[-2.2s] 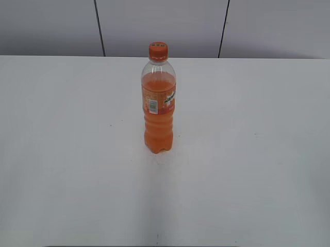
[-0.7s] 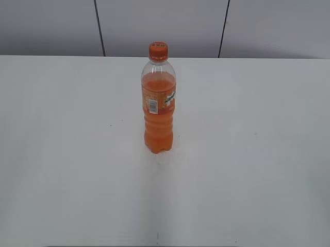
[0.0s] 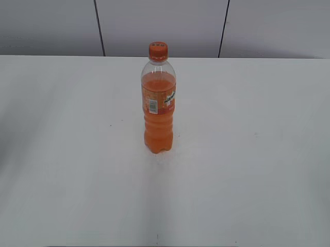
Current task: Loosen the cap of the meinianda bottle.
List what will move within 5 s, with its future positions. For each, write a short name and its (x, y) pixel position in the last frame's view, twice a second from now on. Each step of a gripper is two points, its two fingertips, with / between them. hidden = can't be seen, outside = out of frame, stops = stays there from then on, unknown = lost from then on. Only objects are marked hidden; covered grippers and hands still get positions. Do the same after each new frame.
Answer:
robot's left gripper: outside outside/(2, 54) (28, 68)/(47, 78) (67, 75)/(80, 94) (125, 95)/(127, 114) (161, 114)/(162, 132) (177, 119)/(178, 134) (178, 120)/(178, 132) (178, 118)/(179, 130) (182, 120)/(183, 133) (182, 120)/(183, 133)

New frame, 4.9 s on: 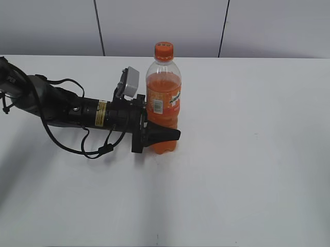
robot's right gripper: outside outside outside (300, 0)/(326, 8) (209, 4)/(236, 12) (159, 26)/(186, 38) (150, 32)/(178, 41) (150, 45)/(178, 51) (148, 48)/(174, 53) (148, 50)/(173, 54) (152, 52)/(171, 56)

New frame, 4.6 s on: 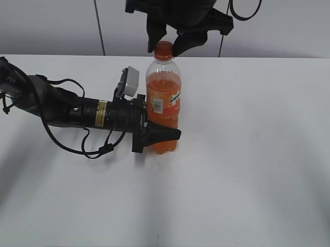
orange bottle cap: (163, 50) (164, 50) (163, 51) (163, 52) (162, 53) (160, 55) (158, 56) (158, 56) (159, 56) (162, 55) (164, 52)
robot's right gripper: (150, 52)/(171, 56) (154, 53)/(171, 55) (155, 53)/(171, 55) (153, 58)/(167, 54) (156, 61)/(165, 53) (152, 65)/(157, 54) (151, 68)/(156, 57) (151, 69)/(155, 57) (151, 70)/(156, 56) (149, 71)/(156, 53) (142, 40)/(152, 21)

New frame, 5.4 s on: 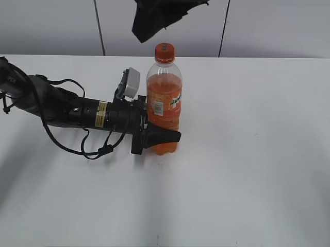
robot's right gripper: (140, 36)/(158, 25) (156, 24)/(183, 25) (153, 44)/(178, 45) (151, 51)/(177, 52) (151, 54)/(176, 56) (156, 59)/(174, 60) (156, 59)/(174, 60) (156, 60)/(173, 59) (158, 63)/(170, 56) (154, 67)/(163, 57) (156, 70)/(162, 59)

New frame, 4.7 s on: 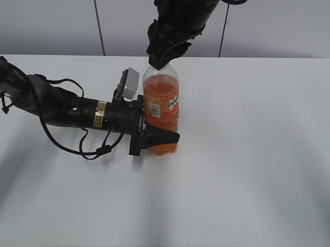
robot's right gripper: (155, 69)/(162, 58) (157, 71)/(161, 59) (158, 73)/(158, 60) (157, 74)/(156, 60) (158, 74)/(156, 60) (159, 74)/(157, 59) (160, 76)/(158, 57) (160, 77)/(158, 56) (157, 70)/(156, 50) (148, 31)/(163, 16) (170, 16)/(199, 21)

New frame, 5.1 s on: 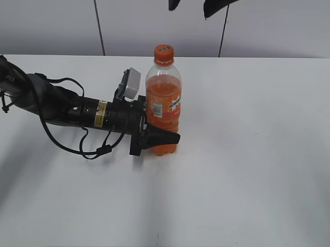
robot's right gripper: (172, 7)/(202, 14) (159, 23)/(187, 32) (148, 34)/(176, 41) (150, 40)/(177, 46) (149, 49)/(174, 54) (148, 50)/(174, 55) (149, 54)/(174, 59) (149, 57)/(169, 59) (152, 58)/(169, 59) (153, 61)/(167, 56) (155, 64)/(163, 53)

